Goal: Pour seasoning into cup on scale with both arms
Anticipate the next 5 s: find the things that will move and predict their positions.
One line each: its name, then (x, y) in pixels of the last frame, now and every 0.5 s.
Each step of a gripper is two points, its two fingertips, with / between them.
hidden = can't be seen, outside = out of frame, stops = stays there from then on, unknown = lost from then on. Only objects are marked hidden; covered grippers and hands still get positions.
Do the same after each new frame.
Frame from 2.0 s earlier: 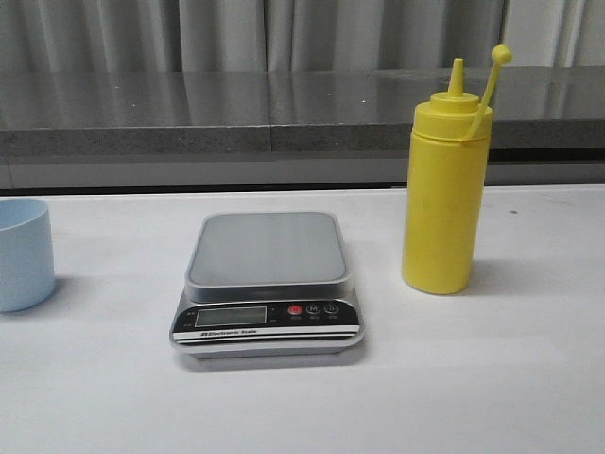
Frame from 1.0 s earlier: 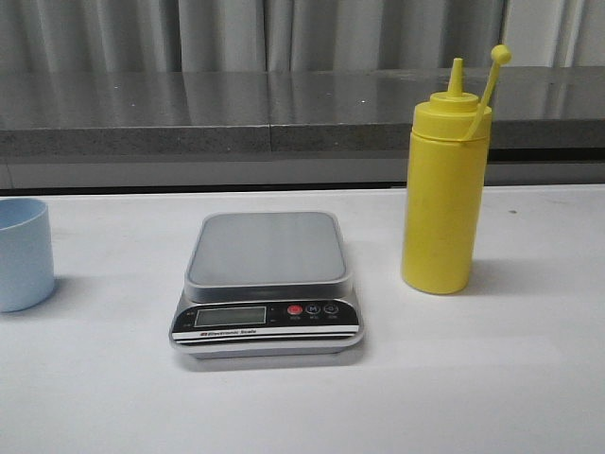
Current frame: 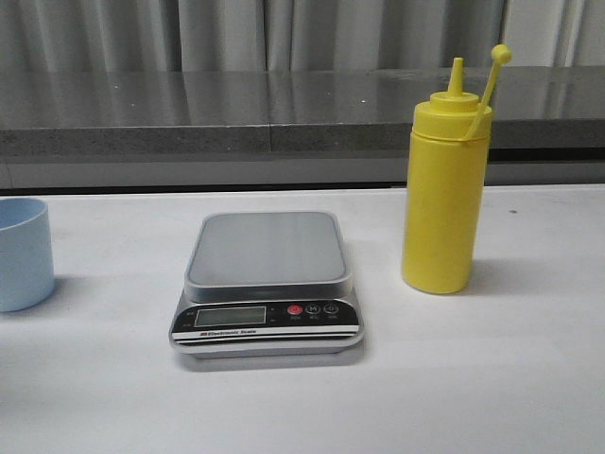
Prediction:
light blue cup: (9, 253) (9, 253) (9, 253) (9, 253) (12, 235) (48, 168) (150, 132) (238, 173) (252, 185) (252, 191) (252, 196)
robot's left gripper: outside outside outside outside outside outside (124, 102)/(127, 102) (220, 147)/(223, 147) (223, 151)/(225, 151) (222, 163)/(224, 163) (202, 165)/(246, 166)

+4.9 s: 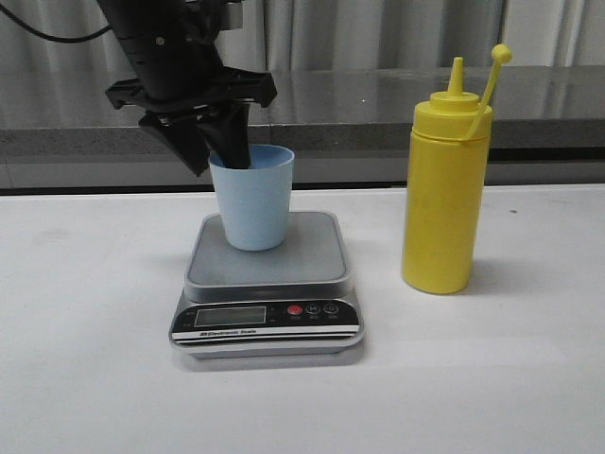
robot's left gripper: (206, 165)/(239, 166) (196, 120)/(248, 119) (88, 5)/outside outside outside stops
robot's right gripper: outside outside outside outside outside outside outside outside outside outside (559, 131)/outside

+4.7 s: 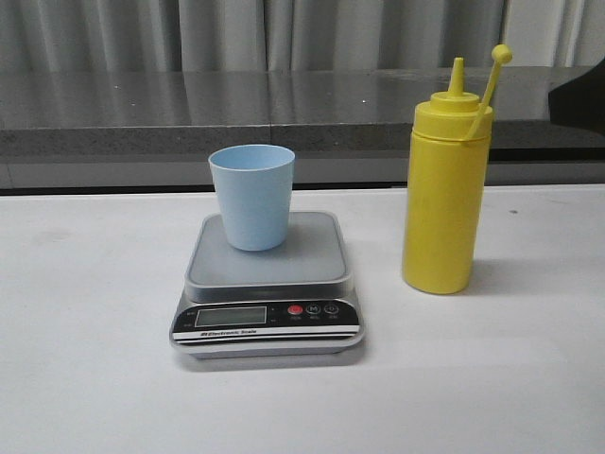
yellow squeeze bottle: (446, 189) (446, 189) (446, 189) (446, 189) (448, 188) (448, 187) (446, 158) (423, 131) (399, 120) (391, 123) (385, 119)
robot's right gripper: (594, 104)/outside (533, 166)/outside (478, 202)/(543, 188) (440, 199)/(498, 185) (416, 200)/(471, 186) (418, 200)/(463, 189) (417, 177)/(461, 160) (399, 161)/(431, 122) (382, 144)/(396, 94) (388, 152)/(384, 98) (384, 148)/(368, 94)

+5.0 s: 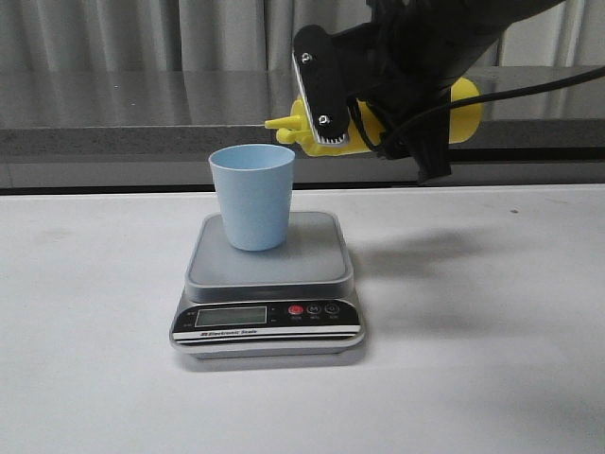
yellow squeeze bottle: (385, 119) (388, 114) (385, 107) (384, 74) (419, 50) (436, 72) (452, 95) (453, 135) (441, 174) (440, 186) (440, 188)
robot's right gripper: (384, 148)/(368, 94) (389, 143)/(373, 89) (370, 137)/(385, 84) (360, 97)/(394, 51) (391, 59)/(436, 21) (465, 43)/(519, 30) (465, 60)/(515, 51) (414, 150)/(456, 139) (411, 193)/(451, 180) (410, 197)/(451, 184) (411, 200)/(451, 187)

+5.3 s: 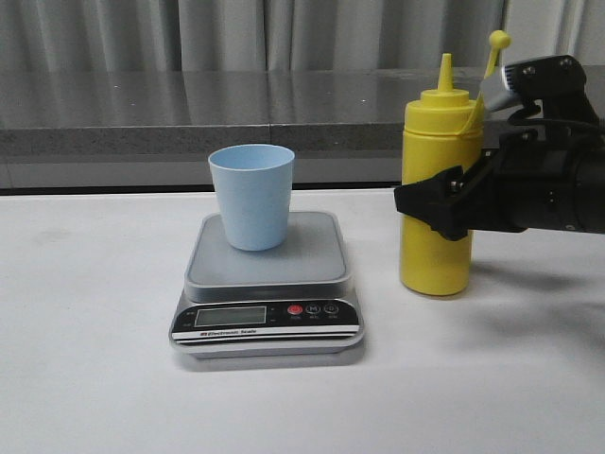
robot's right gripper: (409, 201)/(451, 186) (409, 211)/(456, 195) (437, 216)/(488, 200) (530, 169)/(597, 154) outside outside stops

